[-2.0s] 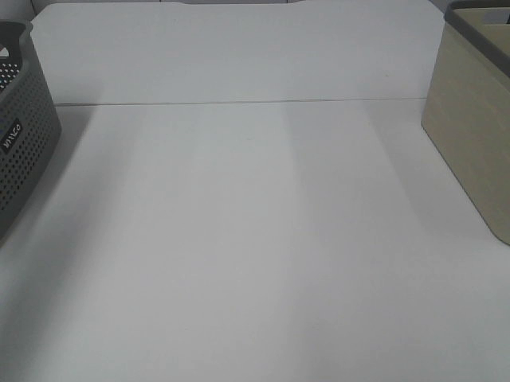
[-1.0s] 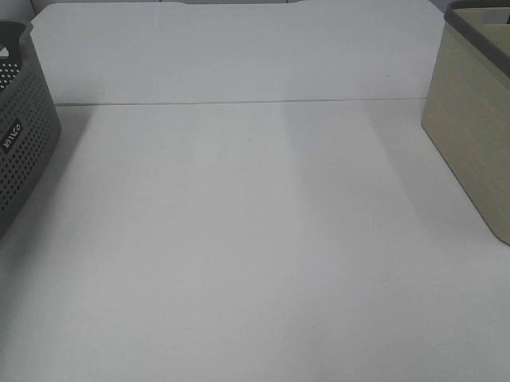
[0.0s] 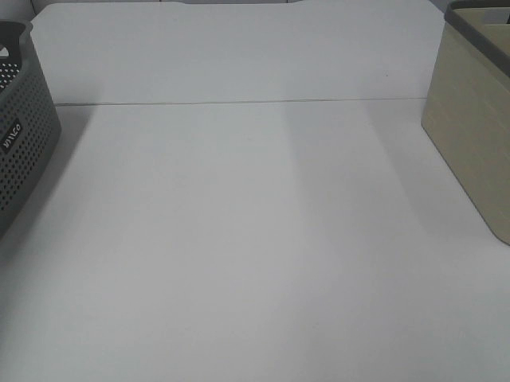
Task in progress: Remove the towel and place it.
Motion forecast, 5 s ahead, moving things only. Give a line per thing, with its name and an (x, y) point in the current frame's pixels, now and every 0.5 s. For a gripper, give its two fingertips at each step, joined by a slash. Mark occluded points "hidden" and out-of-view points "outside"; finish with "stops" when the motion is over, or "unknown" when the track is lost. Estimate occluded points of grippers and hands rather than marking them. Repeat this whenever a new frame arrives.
blue towel: hidden hidden hidden hidden hidden (10, 55) (25, 46) (53, 46) (81, 45) (93, 46) (105, 47)

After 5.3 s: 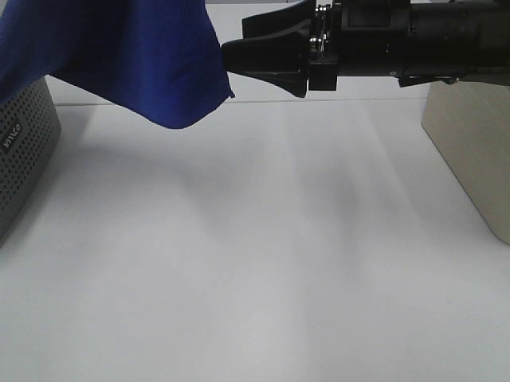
blue towel: (113, 48) (114, 48) (110, 48) (113, 49) (117, 52) (119, 54) (153, 60) (198, 64) (262, 71) (273, 85) (230, 94)
right gripper: (222, 56)/(242, 27) (218, 56)/(236, 30) (172, 80)/(204, 44) (174, 103)/(197, 79) (183, 118)/(195, 108) (186, 116)/(193, 110) outside outside outside outside outside

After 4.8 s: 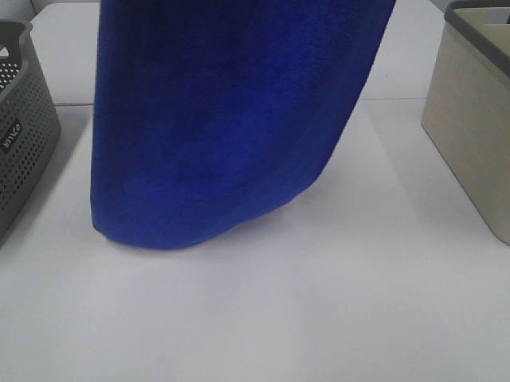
blue towel: (225, 95) (239, 92) (243, 72) (236, 33) (259, 48) (259, 59) (259, 70) (251, 124) (245, 163) (237, 209) (235, 252)
left gripper: outside outside outside outside outside outside (137, 27)/(142, 25) (81, 91)/(87, 89) (63, 174)/(69, 172) (27, 284)/(35, 281) outside
right gripper: outside outside outside outside outside outside (392, 54)/(397, 56) (416, 111)/(422, 113) (432, 172)/(437, 173) (440, 255)/(447, 257) (461, 347)/(468, 350)

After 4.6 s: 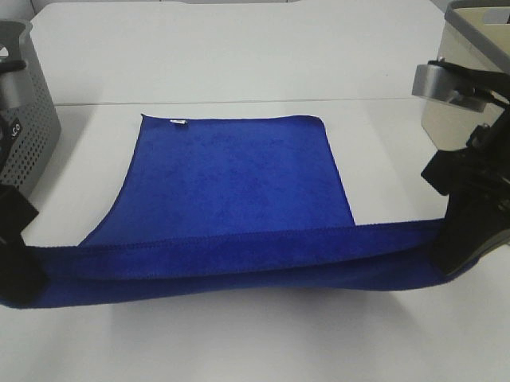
blue towel: (236, 219) (234, 260) (235, 266) (235, 270) (236, 272) (236, 272) (236, 272) (239, 273) stops
left gripper: (21, 306)/(29, 303) outside outside outside outside outside outside outside outside outside (1, 259)/(60, 271)
right gripper: (441, 272)/(449, 275) (465, 366)/(473, 369) outside outside outside outside outside outside outside outside (370, 170)/(418, 175)

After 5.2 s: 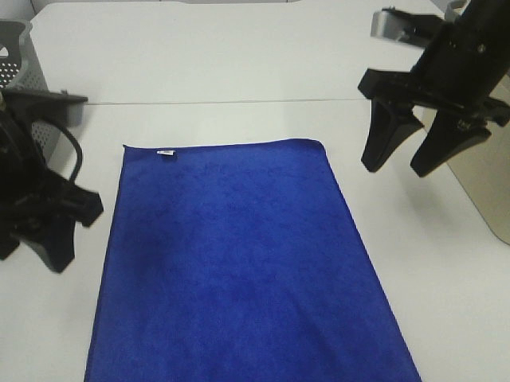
left gripper: (1, 259)/(60, 271) (9, 138)/(60, 142) (81, 133)/(123, 130) (102, 151)/(140, 147) (104, 154)/(142, 150) (107, 166)/(143, 163) (102, 168)/(138, 166) (106, 169)/(141, 166) (107, 169)/(141, 167) (121, 167)/(154, 164) (133, 166)/(166, 162)
right gripper: (370, 170)/(418, 175) (369, 121)/(416, 119) (348, 114)/(389, 111) (331, 138)/(369, 134) (304, 143)/(338, 142) (307, 154)/(337, 151) (307, 154)/(336, 149) (305, 154)/(334, 149) (303, 152)/(331, 150) (292, 153)/(320, 152) (283, 154)/(309, 154)

